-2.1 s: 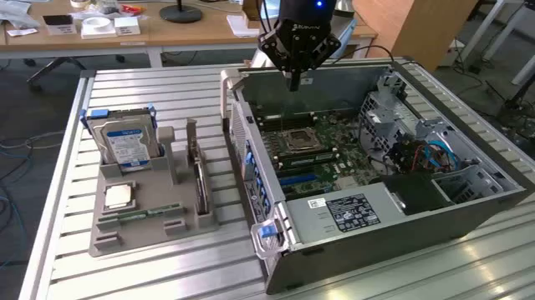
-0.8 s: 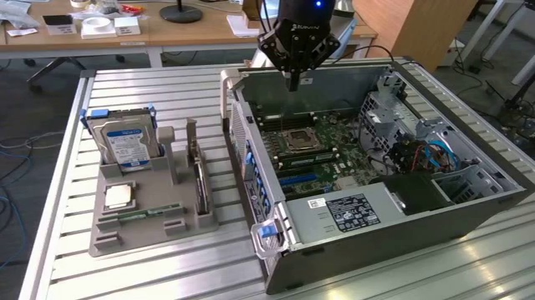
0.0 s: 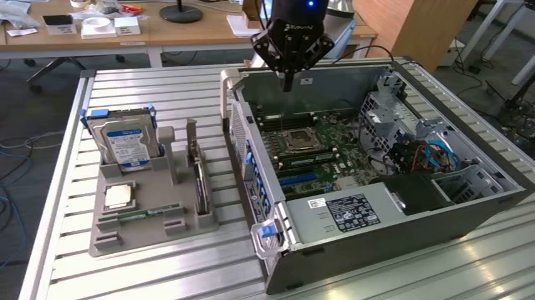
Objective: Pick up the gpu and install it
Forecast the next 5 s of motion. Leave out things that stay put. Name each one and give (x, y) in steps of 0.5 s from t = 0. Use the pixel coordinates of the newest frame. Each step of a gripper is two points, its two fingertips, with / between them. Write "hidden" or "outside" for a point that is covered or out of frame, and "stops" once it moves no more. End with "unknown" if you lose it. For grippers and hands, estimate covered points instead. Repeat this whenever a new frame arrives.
black two-finger gripper: (284, 91)/(289, 91) (280, 91)/(285, 91) (276, 92)/(281, 91) (272, 92)/(277, 92) (268, 92)/(273, 92) (263, 92)/(268, 92) (258, 93)/(263, 93) (254, 93)/(259, 93) (251, 93)/(256, 93) (246, 94)/(251, 94) (242, 94)/(247, 94)

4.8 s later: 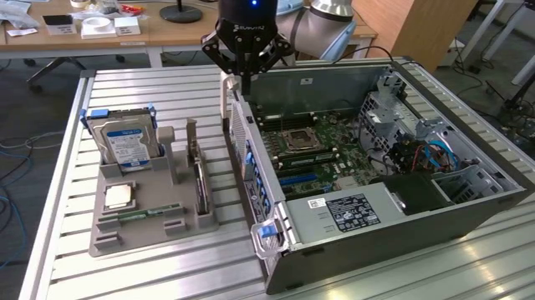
black two-finger gripper: (243, 94)/(248, 94) (239, 95)/(244, 95) (235, 95)/(240, 95) (232, 95)/(237, 95) (229, 95)/(234, 95) (227, 96)/(232, 96) (225, 96)/(230, 96) stops

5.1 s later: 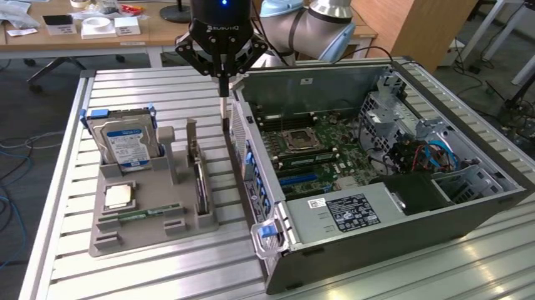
black two-finger gripper: (222, 97)/(227, 96) (217, 97)/(222, 96) (213, 98)/(218, 97) (208, 98)/(213, 97) (203, 99)/(208, 98) (198, 99)/(203, 99) (193, 100)/(198, 100) (190, 100)/(195, 100) (190, 102)/(195, 101) (190, 106)/(195, 105) (191, 111)/(196, 111)

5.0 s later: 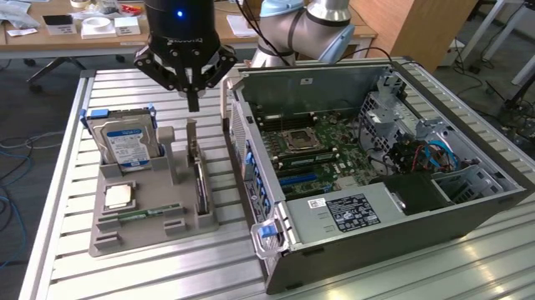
black two-finger gripper: (191, 111)/(196, 111) (192, 116)/(198, 116) (192, 120)/(198, 120) (191, 122)/(197, 122) (189, 123)/(195, 122) (187, 123)/(193, 123) (187, 123)/(193, 123) (186, 123)/(195, 123) (181, 124)/(199, 123) stops

